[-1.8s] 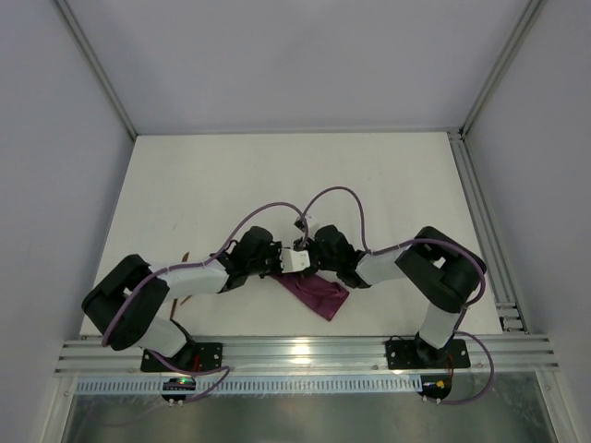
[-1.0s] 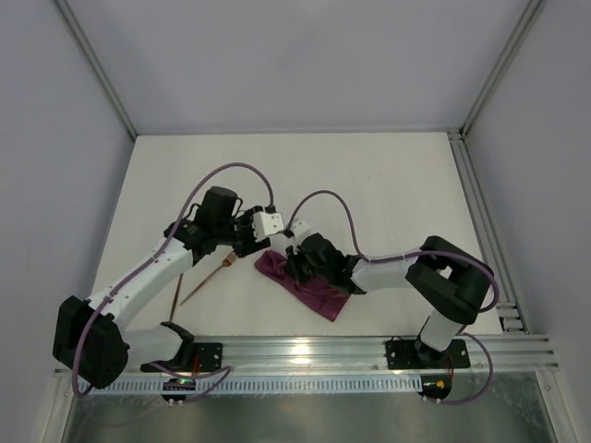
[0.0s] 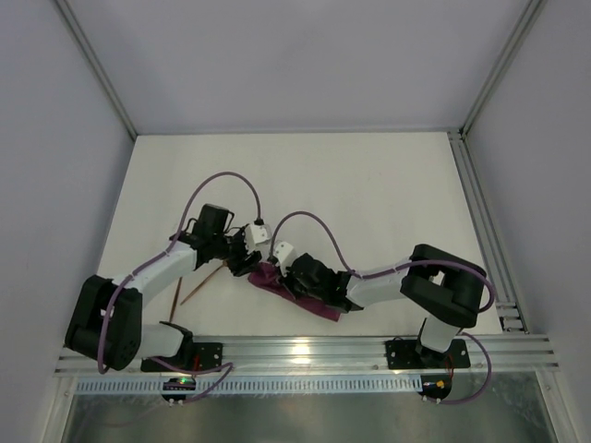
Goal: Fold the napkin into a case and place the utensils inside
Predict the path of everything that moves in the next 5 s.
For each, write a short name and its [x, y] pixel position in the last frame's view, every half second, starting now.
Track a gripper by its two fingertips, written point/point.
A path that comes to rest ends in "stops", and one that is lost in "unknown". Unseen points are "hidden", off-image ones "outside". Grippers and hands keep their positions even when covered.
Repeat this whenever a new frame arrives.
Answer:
purple cloth napkin: [295, 292] [294, 296] [297, 291] [299, 289] [304, 291] [306, 289] [305, 286] stops
robot's left gripper: [255, 254]/[259, 269] [267, 250]/[266, 271] [266, 257]/[262, 278] [272, 250]/[270, 273] [277, 257]/[274, 278] [277, 256]/[274, 276] [282, 248]/[280, 269] [283, 257]/[281, 277] [282, 267]/[282, 267] [282, 265]/[282, 265] [274, 261]/[274, 261]
robot's right gripper: [280, 279]/[281, 279] [278, 286]/[278, 285] [278, 286]/[278, 285] [283, 277]/[283, 277] [293, 280]/[293, 279] [289, 277]/[289, 276] [288, 273]/[288, 272] [289, 271]/[289, 270] [289, 272]/[290, 269] [284, 274]/[290, 257] [277, 269]/[283, 259]

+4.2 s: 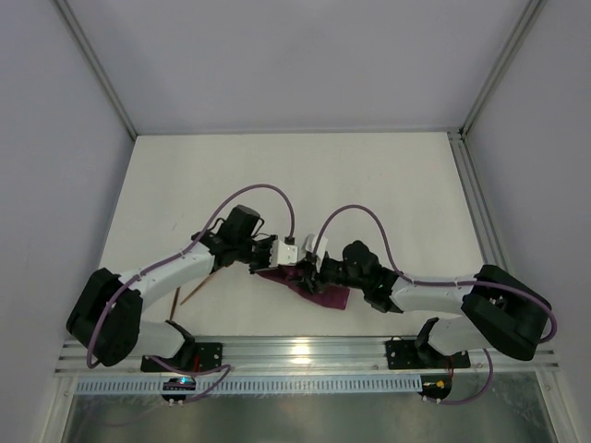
purple cloth napkin: [307, 284] [307, 283] [307, 282] [308, 281] [304, 277] [301, 274] [297, 269] [292, 264] [290, 262] stops
robot's left gripper: [282, 265]/[282, 265] [280, 262]/[280, 262] [275, 261]/[275, 262] [282, 265]/[282, 265] [282, 262]/[282, 264] [254, 239]/[259, 253] [249, 241]/[258, 249] [250, 246]/[260, 250] [254, 248]/[265, 246] [260, 248]/[272, 245] [254, 236]/[268, 231]
robot's right gripper: [288, 280]/[293, 266] [280, 272]/[288, 258] [278, 266]/[285, 257] [283, 267]/[291, 258] [286, 261]/[286, 261] [283, 260]/[283, 259] [275, 259]/[276, 259] [273, 255]/[273, 254] stops

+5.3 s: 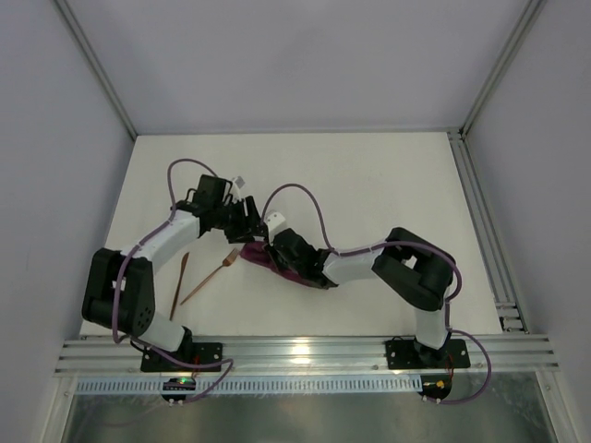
purple cloth napkin: [284, 265] [286, 261] [286, 253] [287, 252] [288, 255] [289, 256] [292, 254] [292, 254] [291, 255] [289, 256] [286, 255]
robot's left gripper: [256, 240]/[269, 235] [261, 241]/[275, 233] [255, 229]/[268, 219] [261, 232]/[275, 220] [269, 229]/[270, 229] [268, 230]/[268, 230] [265, 233]/[265, 233] [263, 233]/[263, 233] [263, 234]/[263, 234] [257, 232]/[266, 230] [253, 221]/[255, 221]
robot's right gripper: [272, 250]/[272, 249] [272, 245]/[273, 245] [272, 236]/[272, 236] [271, 234]/[272, 234] [271, 236]/[271, 235] [258, 241]/[268, 233] [271, 244]/[271, 244] [267, 241]/[267, 241] stops

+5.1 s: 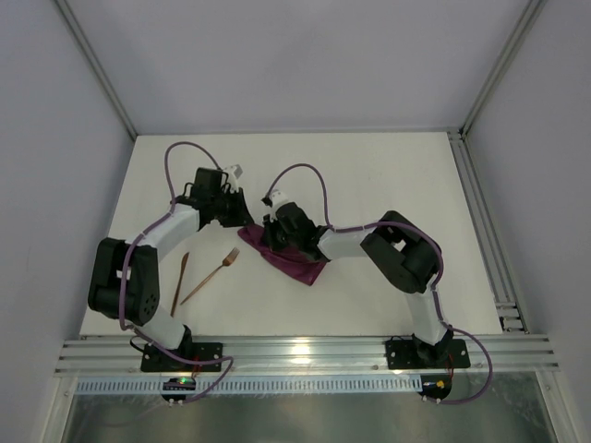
purple cloth napkin: [285, 255] [288, 257] [288, 257] [286, 256] [283, 256] [281, 255] [278, 255] [276, 253] [275, 251] stops
robot's left gripper: [252, 223]/[254, 223] [255, 239]/[256, 239] [256, 237]/[257, 237] [257, 237]/[257, 237] [257, 237]/[257, 237] [253, 224]/[258, 226] [268, 263]/[269, 274] [285, 283]/[281, 297] [287, 278]/[286, 285] [289, 279]/[289, 279] [292, 273]/[292, 273]
robot's right gripper: [263, 240]/[263, 240] [263, 240]/[263, 240] [269, 239]/[283, 227] [299, 272]/[313, 258] [307, 268]/[308, 267] [306, 268]/[306, 268] [304, 267]/[304, 267] [303, 267]/[303, 267] [302, 269]/[302, 268] [300, 268]/[300, 268] [294, 269]/[294, 269]

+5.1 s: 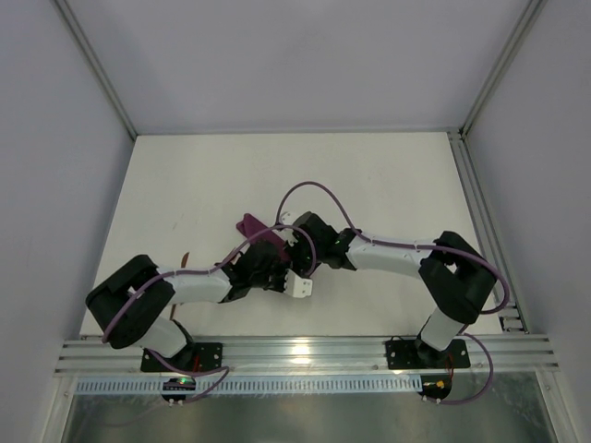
purple cloth napkin: [275, 248] [273, 246] [275, 246] [276, 247] [277, 248] [280, 249] [282, 250] [281, 253] [279, 257] [280, 257] [307, 242]
robot's left gripper: [292, 273]/[292, 273] [291, 272]/[291, 277] [283, 270]/[282, 278] [257, 234]/[259, 238] [254, 228]/[257, 231] [253, 233]/[255, 236] [254, 236]/[256, 239] [254, 236]/[256, 239] [254, 236]/[257, 238] [254, 226]/[259, 231] [244, 208]/[250, 214]
robot's right gripper: [294, 269]/[294, 269] [294, 270]/[294, 269] [293, 267]/[295, 266] [292, 267]/[294, 265] [289, 268]/[296, 263] [278, 247]/[294, 233] [281, 238]/[293, 231] [271, 246]/[278, 241] [273, 248]/[275, 248] [279, 250]/[279, 250] [307, 233]/[307, 233]

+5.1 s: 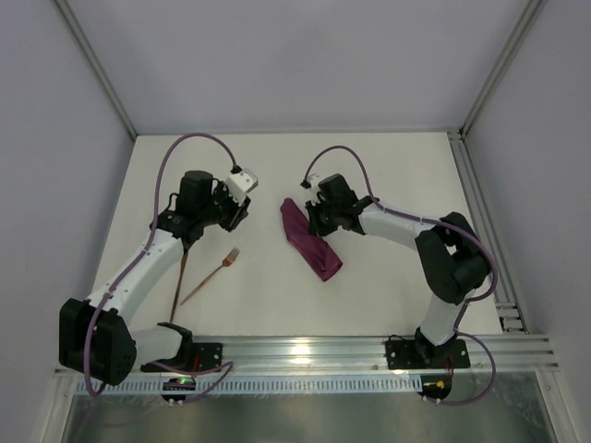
purple cloth napkin: [310, 241] [344, 234] [338, 237] [330, 239] [331, 239] [332, 239] [332, 239] [332, 239] [331, 242] stops
robot's left gripper: [242, 208]/[248, 214] [231, 206]/[237, 212] [229, 204]/[236, 210] [225, 203]/[232, 209] [225, 202]/[232, 208] [280, 224]/[285, 241] [325, 264]/[319, 283] [330, 257]/[324, 274] [335, 268]/[334, 272] [337, 271]/[337, 274] [342, 269]/[338, 286]
robot's right gripper: [311, 232]/[311, 232] [346, 225]/[346, 225] [369, 215]/[370, 214] [323, 241]/[323, 241] [295, 257]/[307, 242] [352, 243]/[368, 241] [353, 253]/[363, 254] [352, 252]/[361, 254] [351, 256]/[356, 257] [345, 258]/[350, 260] [357, 247]/[368, 248]

